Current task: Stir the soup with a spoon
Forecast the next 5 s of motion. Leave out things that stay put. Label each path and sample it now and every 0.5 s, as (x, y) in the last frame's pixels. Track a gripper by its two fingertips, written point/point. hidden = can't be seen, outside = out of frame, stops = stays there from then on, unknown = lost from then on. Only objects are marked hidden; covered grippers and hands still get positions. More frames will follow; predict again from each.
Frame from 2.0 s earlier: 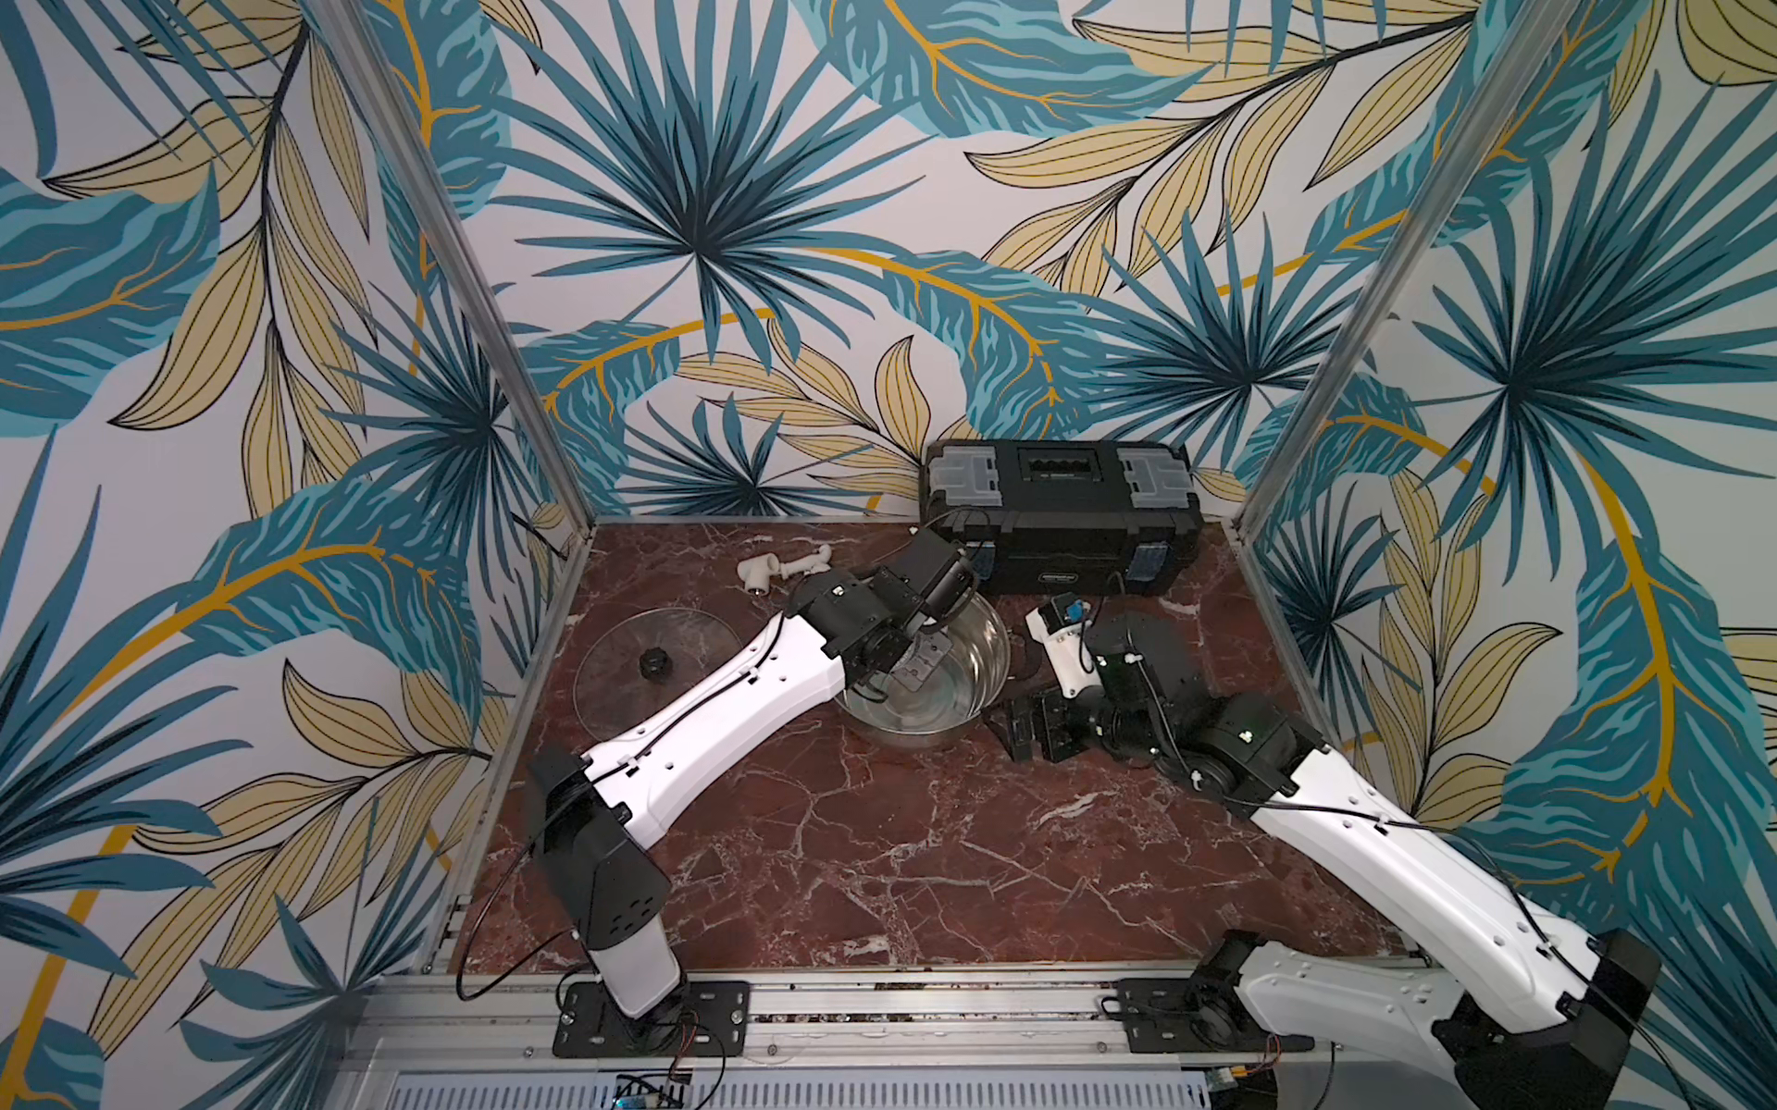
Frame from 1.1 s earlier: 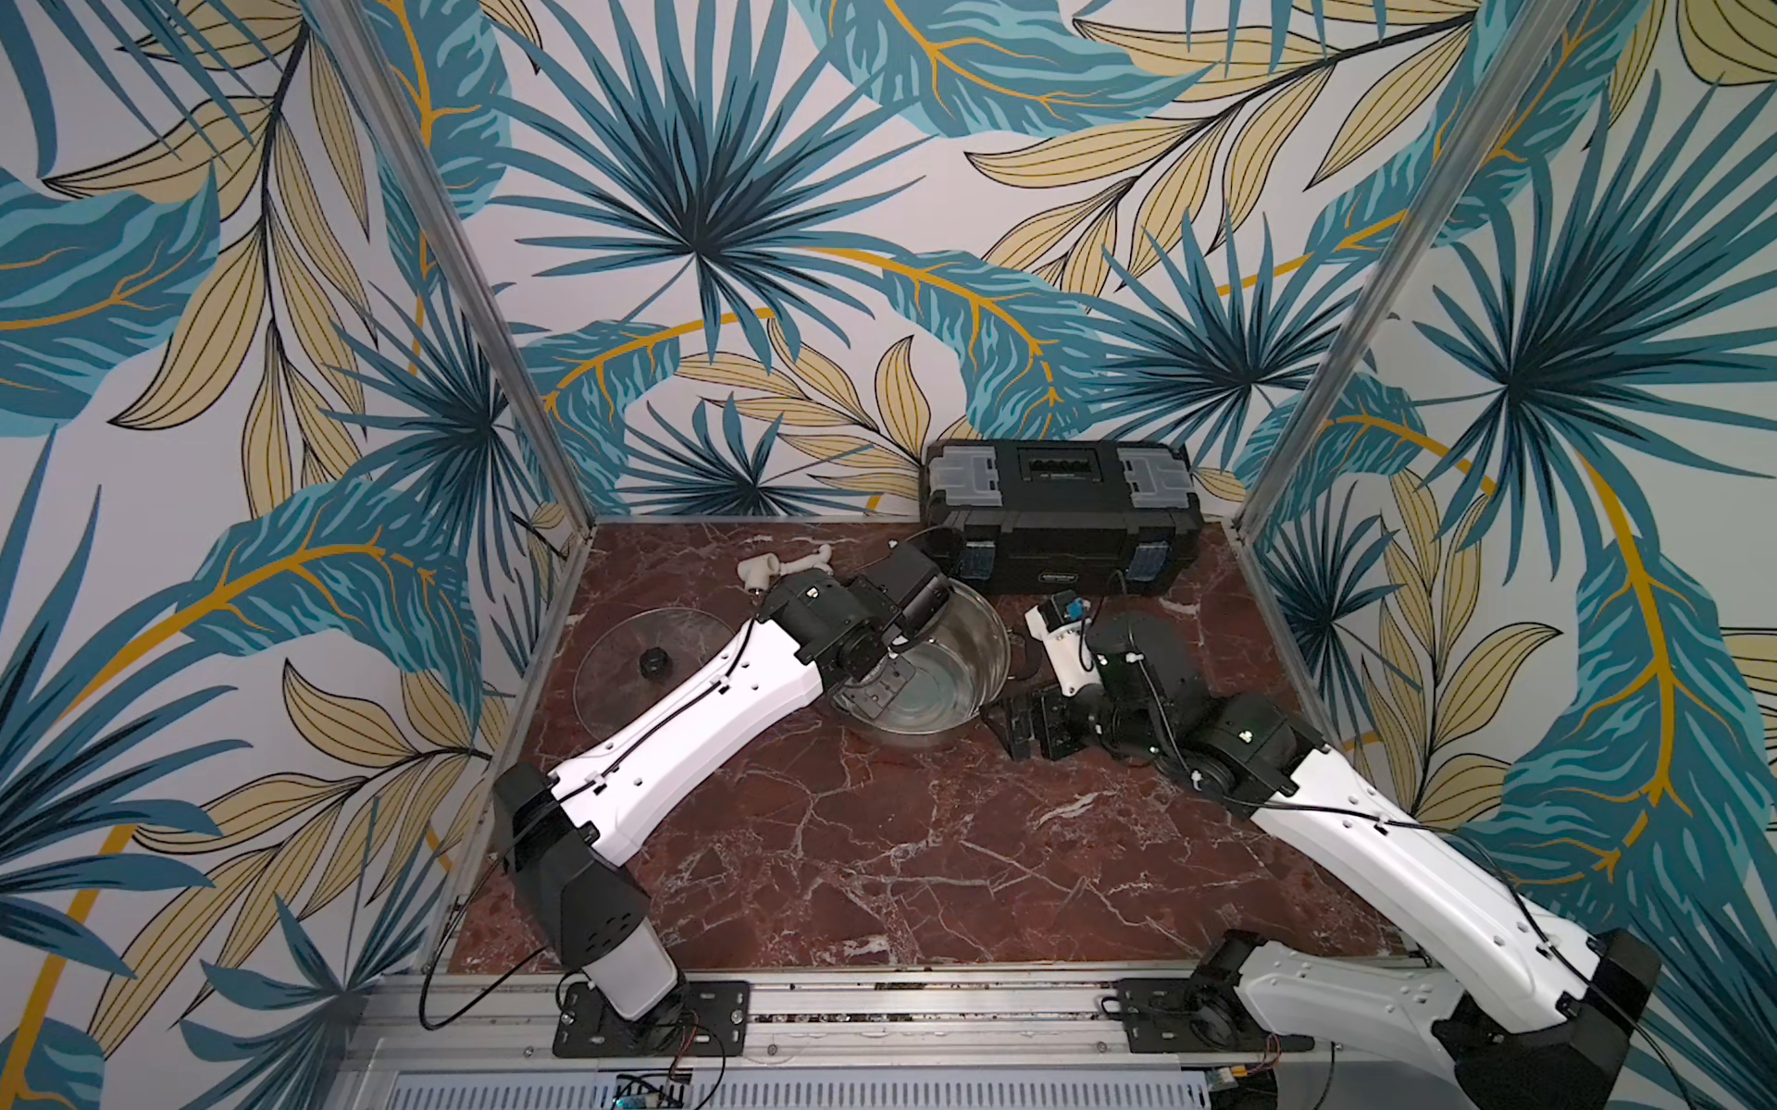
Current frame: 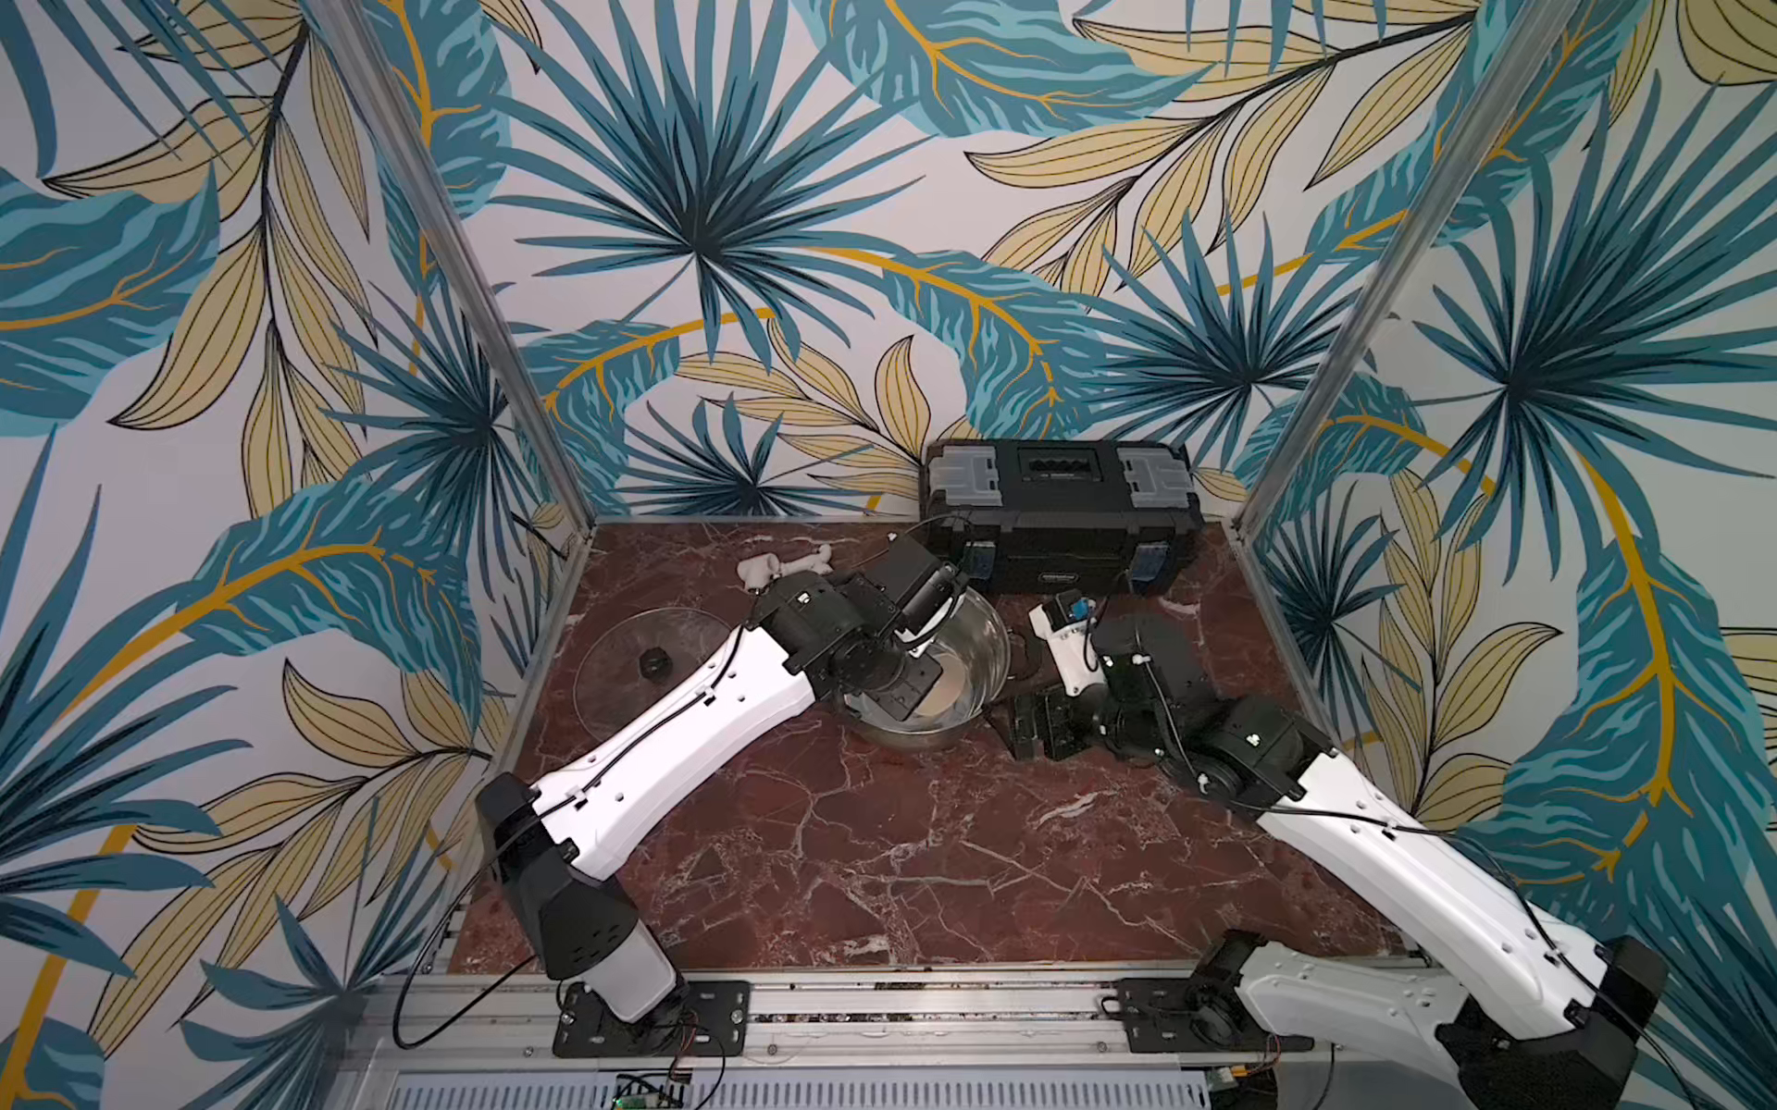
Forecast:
robot's left gripper: (900, 672)/(906, 677) (852, 652)/(858, 657) (914, 648)/(920, 654) (878, 688)/(884, 694) (874, 650)/(880, 656) (937, 661)/(943, 667) (875, 671)/(881, 676) (894, 642)/(900, 647) (920, 670)/(926, 675) (860, 673)/(866, 679) (915, 646)/(921, 651)

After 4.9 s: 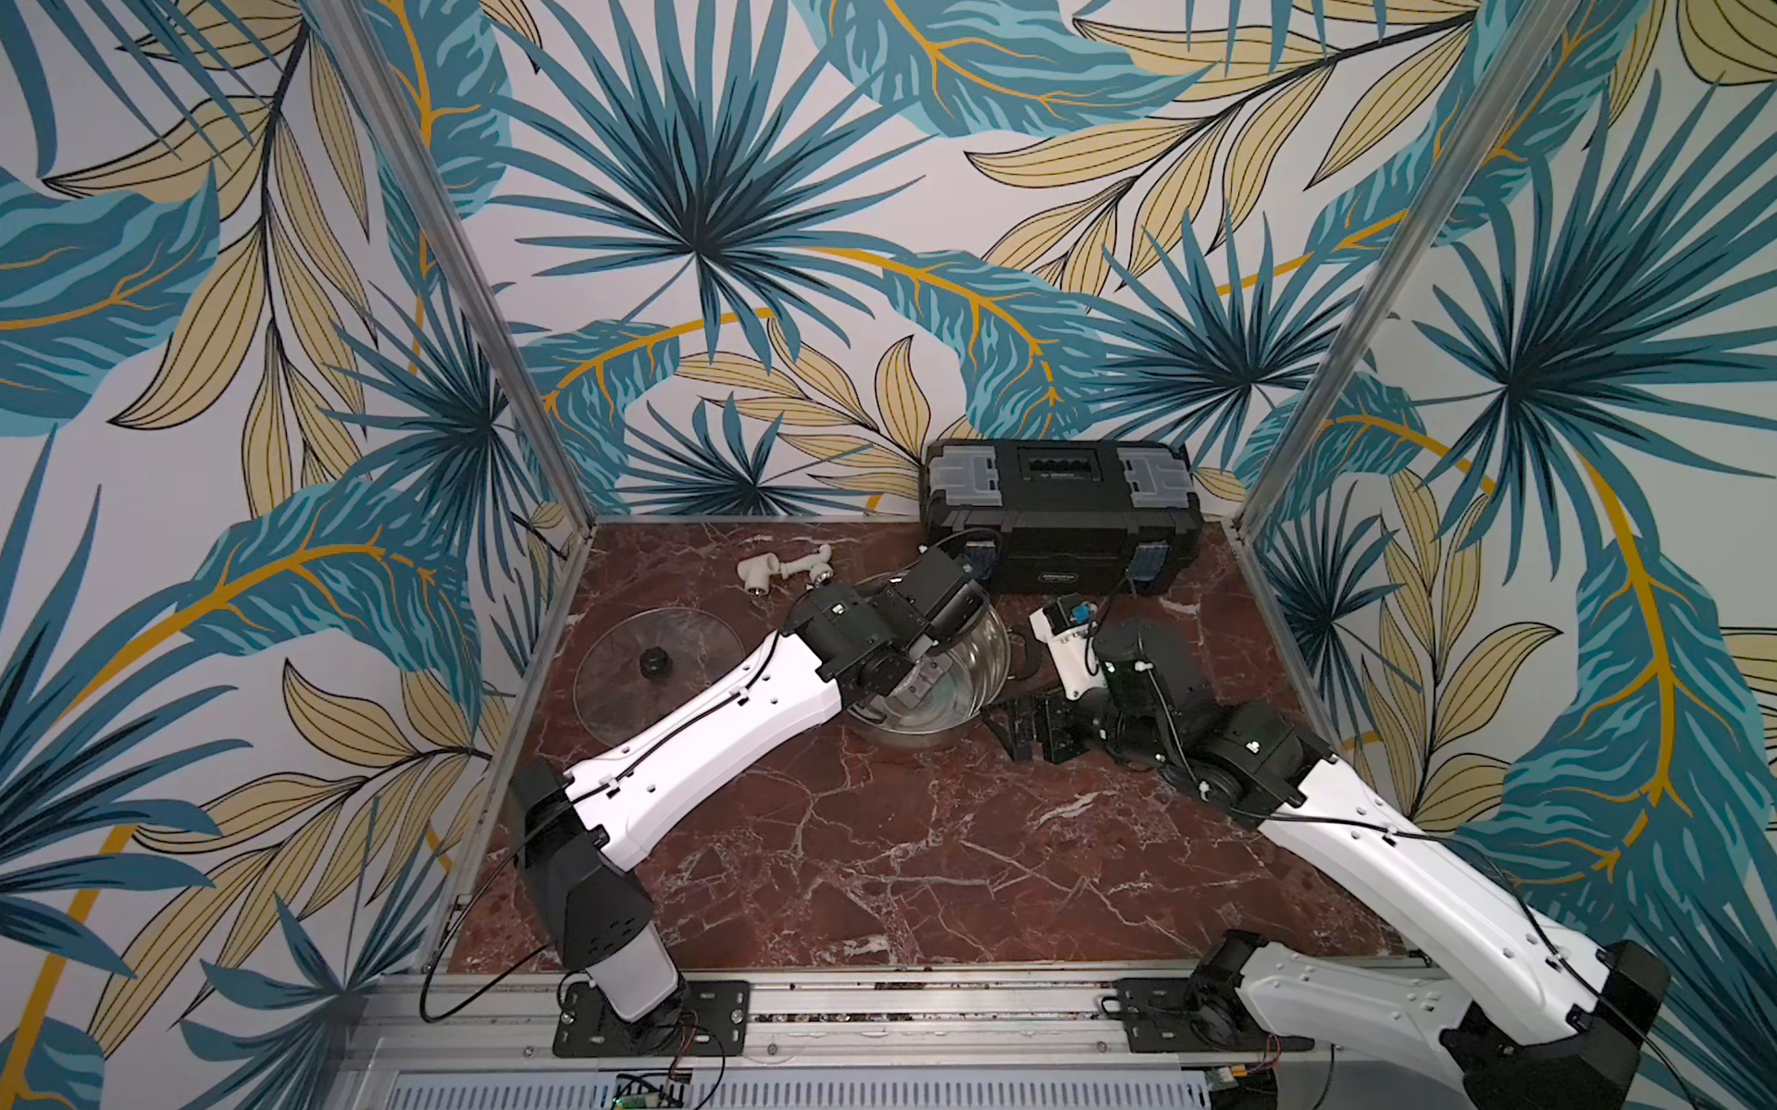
beige ladle: hidden hidden hidden hidden (930, 624) (989, 713) (1014, 803) (990, 821) stops
robot's left gripper: (899, 646)/(905, 651) (918, 685)/(924, 690) (853, 680)/(859, 685) (910, 642)/(916, 647) (886, 635)/(893, 640) (916, 725)/(923, 727) (956, 814)/(961, 813) (905, 851)/(945, 828) (764, 792)/(828, 770) (708, 597)/(794, 601) (624, 700)/(697, 686)
robot's right gripper: (983, 712)/(1048, 689) (986, 713)/(1051, 690) (986, 713)/(1051, 690) (998, 713)/(1064, 689) (1018, 715)/(1087, 692) (1080, 711)/(1159, 693) (1081, 713)/(1162, 698) (1071, 713)/(1149, 698) (1069, 700)/(1150, 689) (1089, 635)/(1172, 624) (1124, 685)/(1196, 685)

